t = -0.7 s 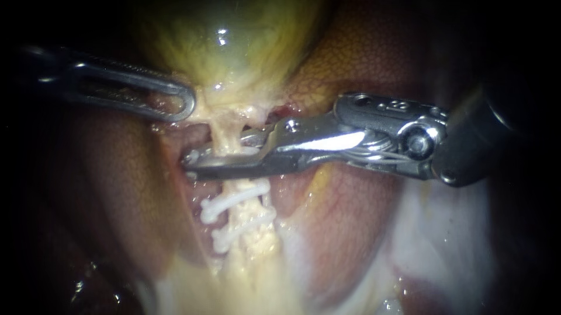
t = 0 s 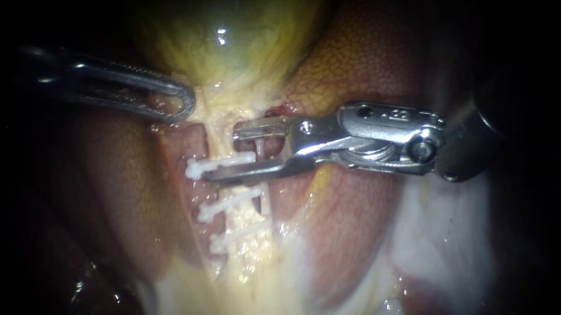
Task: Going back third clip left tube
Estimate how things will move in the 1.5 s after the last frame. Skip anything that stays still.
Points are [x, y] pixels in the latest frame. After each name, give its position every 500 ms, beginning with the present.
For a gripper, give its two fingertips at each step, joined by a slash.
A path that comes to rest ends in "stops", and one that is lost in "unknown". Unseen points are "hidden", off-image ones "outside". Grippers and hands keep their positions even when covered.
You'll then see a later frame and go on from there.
white surgical clip: [219, 164] [218, 164] [217, 165] [238, 172]
green gallbladder with pale ducts: [228, 70] [227, 70] [226, 70] [240, 72]
left gripper: [194, 102]/[191, 108] [193, 102]/[190, 108] [192, 102]/[189, 108] [226, 116]/[223, 122]
right gripper: [234, 131]/[205, 179] [287, 148]/[291, 211] [359, 140]/[365, 211] [359, 144]/[365, 215]

